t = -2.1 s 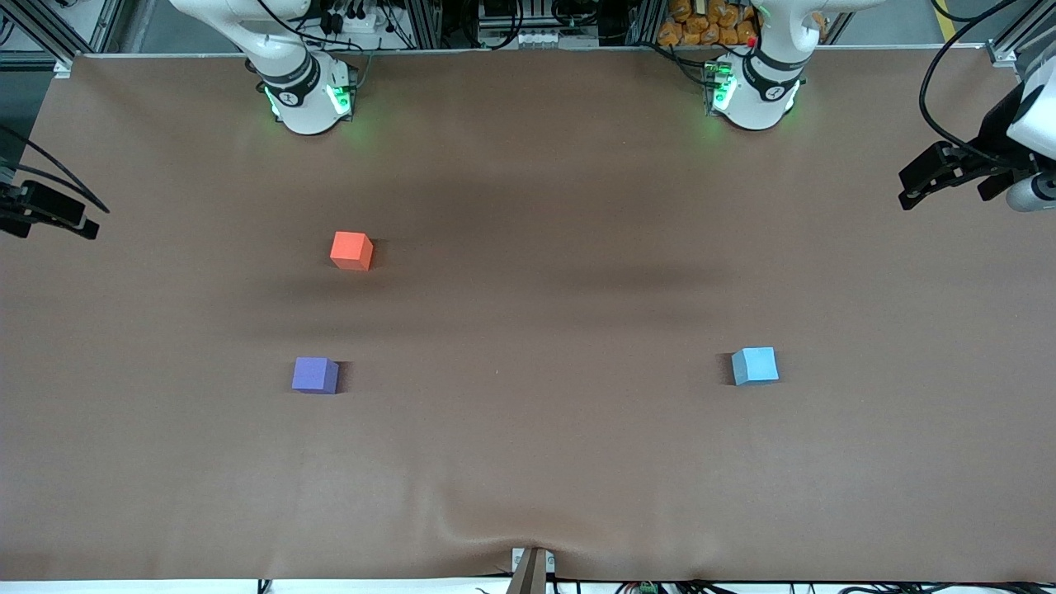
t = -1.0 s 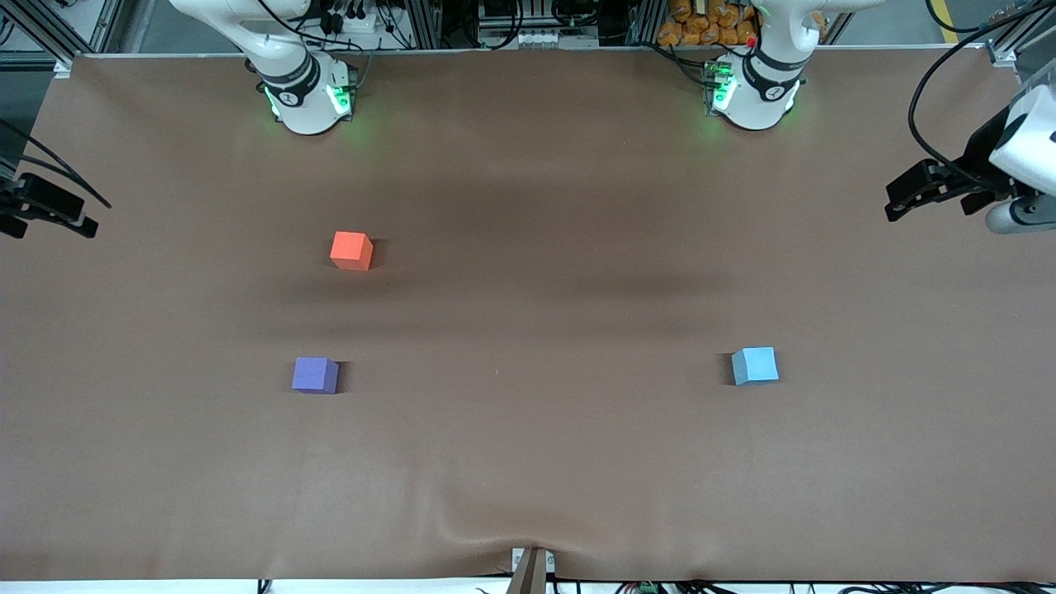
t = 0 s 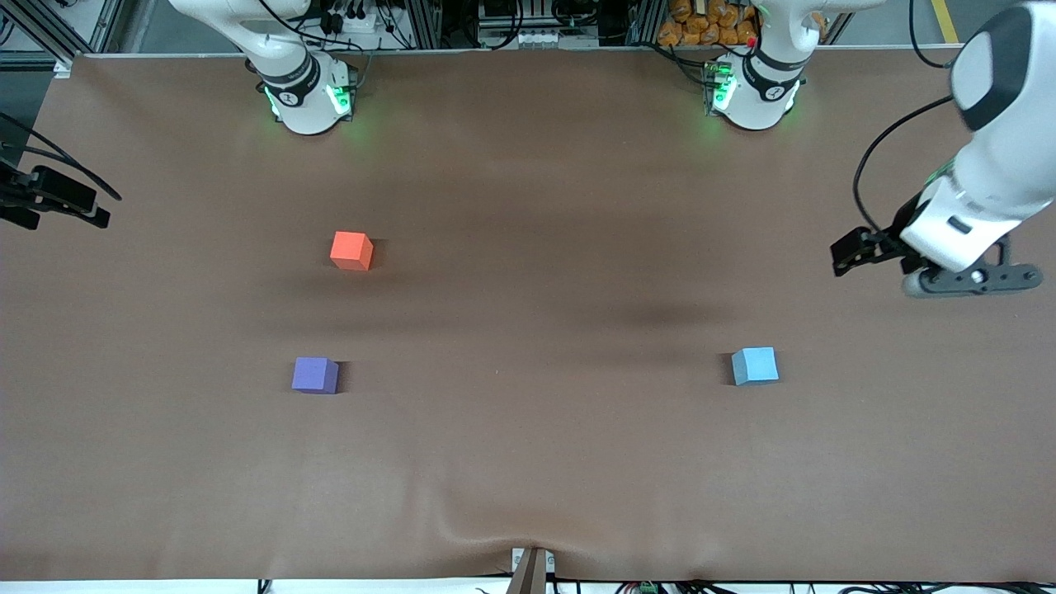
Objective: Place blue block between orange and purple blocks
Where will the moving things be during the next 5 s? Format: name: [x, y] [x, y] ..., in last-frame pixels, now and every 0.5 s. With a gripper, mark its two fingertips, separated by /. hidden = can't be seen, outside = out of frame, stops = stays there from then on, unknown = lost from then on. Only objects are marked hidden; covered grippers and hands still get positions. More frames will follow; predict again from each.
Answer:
light blue block: [756, 366] [756, 366] [756, 366] [756, 366] [751, 366] [728, 364] [685, 359] [601, 348] hidden hidden hidden
robot's left gripper: [840, 270]/[902, 267] [796, 306]/[851, 305] [762, 340]/[811, 339] [746, 372]/[791, 369] [739, 370]/[783, 368] [742, 368]/[768, 367] [675, 363]/[700, 364] [561, 334]/[587, 336] [494, 300]/[519, 301] [481, 296]/[521, 299] [545, 299]/[599, 298]
robot's right gripper: [40, 223]/[105, 221] [40, 222]/[105, 221] [42, 222]/[107, 220] [42, 222]/[108, 220] [44, 222]/[110, 220] [44, 222]/[110, 220] [45, 222]/[111, 220] [46, 222]/[112, 220] [53, 223]/[119, 220] [117, 226]/[179, 226] [278, 279]/[337, 276]

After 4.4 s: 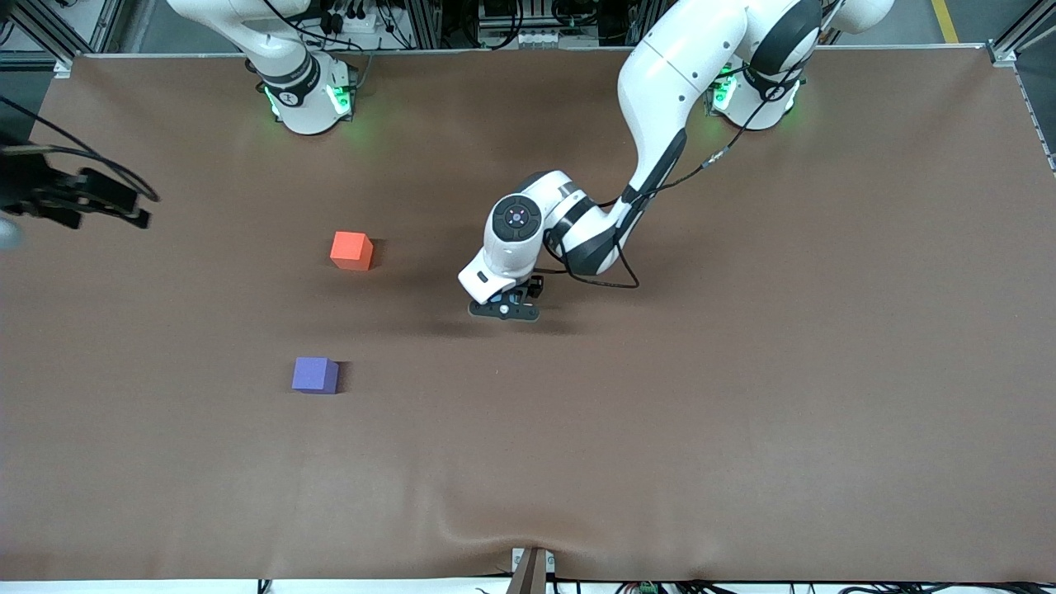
light blue block: hidden hidden [502, 294] [502, 294] [502, 294] [502, 294] [493, 301] [435, 314] [360, 314] [328, 301] [335, 306]
robot's left gripper: [485, 292]/[516, 295] [503, 301]/[553, 303] [673, 294]/[736, 286] [852, 276]/[921, 266] [870, 243]/[938, 234] [893, 236]/[962, 228] stops
robot's right gripper: [82, 222]/[145, 222] [243, 263]/[303, 261] [348, 285]/[404, 277] [443, 292]/[491, 284] [479, 295]/[523, 291] [470, 294]/[513, 292] [482, 296]/[506, 296] [427, 317]/[454, 320] [333, 314]/[358, 316] [314, 297]/[337, 298] [321, 305]/[343, 307]

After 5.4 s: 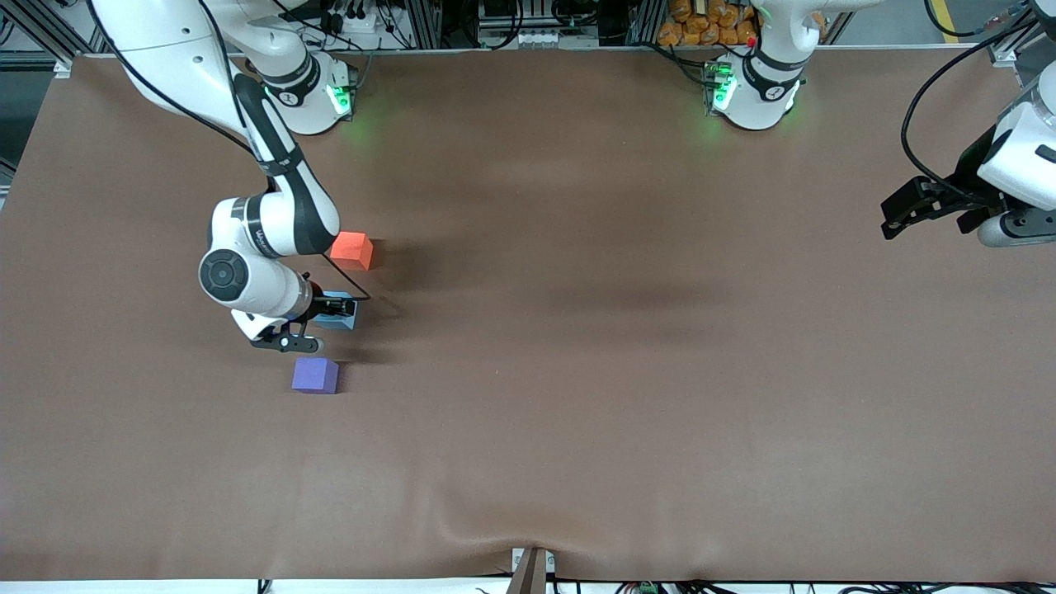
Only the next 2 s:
robot's right gripper: [316, 309]/[345, 312] [233, 317]/[277, 319] [97, 277]/[154, 276] [35, 201]/[98, 201] [28, 176]/[94, 181]

